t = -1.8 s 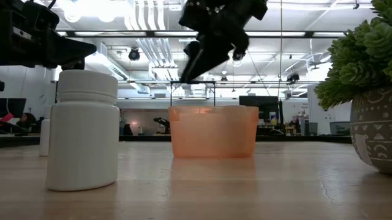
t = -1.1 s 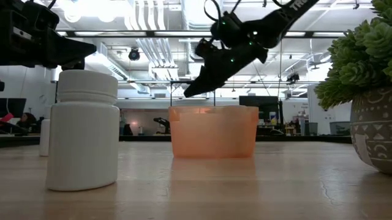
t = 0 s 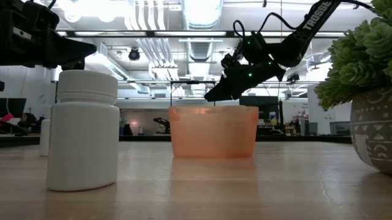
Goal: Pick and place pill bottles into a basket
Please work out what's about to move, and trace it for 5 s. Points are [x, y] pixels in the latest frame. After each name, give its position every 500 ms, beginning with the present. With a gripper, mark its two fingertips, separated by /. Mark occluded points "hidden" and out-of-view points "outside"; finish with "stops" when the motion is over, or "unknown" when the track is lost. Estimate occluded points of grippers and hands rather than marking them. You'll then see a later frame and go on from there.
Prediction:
white pill bottle: hidden hidden hidden hidden hidden hidden hidden [213, 87] [217, 89] [221, 95] [221, 114]
robot's right gripper: [203, 93]/[206, 96] [195, 109]/[200, 112] [192, 119]/[197, 121] [194, 119]/[199, 121] [194, 120]/[199, 121] [195, 120]/[198, 121] [199, 103]/[201, 104] [213, 70]/[213, 73] [216, 67]/[214, 71] [217, 83]/[214, 86] [214, 102]/[212, 105]

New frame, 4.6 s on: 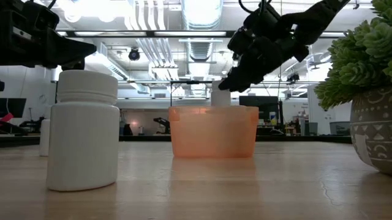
white pill bottle: [221, 98] [221, 117] hidden hidden hidden hidden hidden hidden hidden hidden hidden
robot's right gripper: [216, 87]/[214, 90] [214, 105]/[212, 107] [215, 113]/[212, 115] [215, 112]/[211, 115] [208, 101]/[205, 105] [202, 92]/[202, 99] [208, 73]/[207, 82] [266, 36]/[259, 46] [284, 26]/[275, 37] [310, 15]/[298, 28] [320, 18]/[309, 31]

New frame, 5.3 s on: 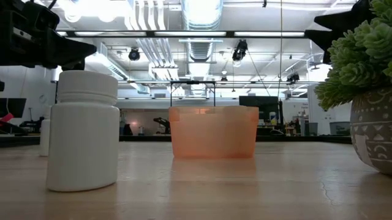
robot's left gripper: [94, 52]/[94, 52] [94, 52]/[94, 52] [94, 52]/[94, 52] [94, 48]/[94, 48] [93, 20]/[93, 20] outside outside outside outside outside outside
robot's right gripper: [317, 25]/[307, 36] [310, 57]/[302, 63] [307, 61]/[301, 66] stops

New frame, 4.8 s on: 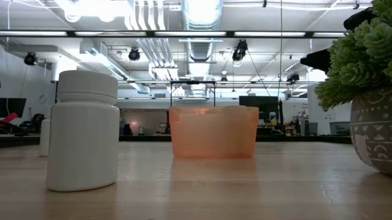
robot's left gripper: outside outside outside [96, 0]/[96, 0] [80, 29]/[80, 29] [73, 50]/[68, 45] [75, 69]/[61, 63] [73, 94]/[54, 92] [74, 102]/[55, 100] [74, 115]/[56, 115] [71, 115]/[58, 115]

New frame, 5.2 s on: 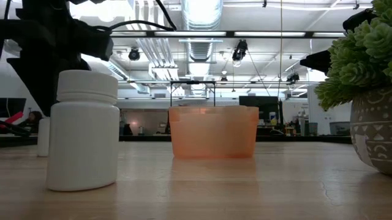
white pill bottle: [51, 132] hidden [130, 86] [151, 85] [186, 82] [192, 110] hidden hidden hidden hidden hidden
robot's left gripper: [67, 115]/[59, 115] [85, 92]/[79, 88] [120, 72]/[119, 67] [157, 72]/[156, 70] [186, 71]/[186, 69] [195, 101]/[196, 101] [195, 111]/[196, 112] [197, 113]/[198, 114] [188, 121]/[188, 124] [190, 105]/[191, 107] [192, 81]/[193, 80]

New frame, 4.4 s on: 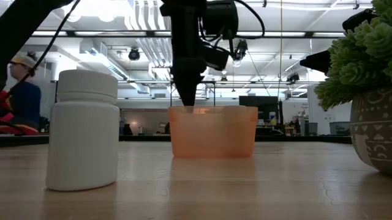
robot's left gripper: [190, 109]/[191, 112] [192, 85]/[193, 85] [188, 61]/[184, 56] [158, 40]/[140, 29] [115, 16]/outside outside outside outside outside outside outside

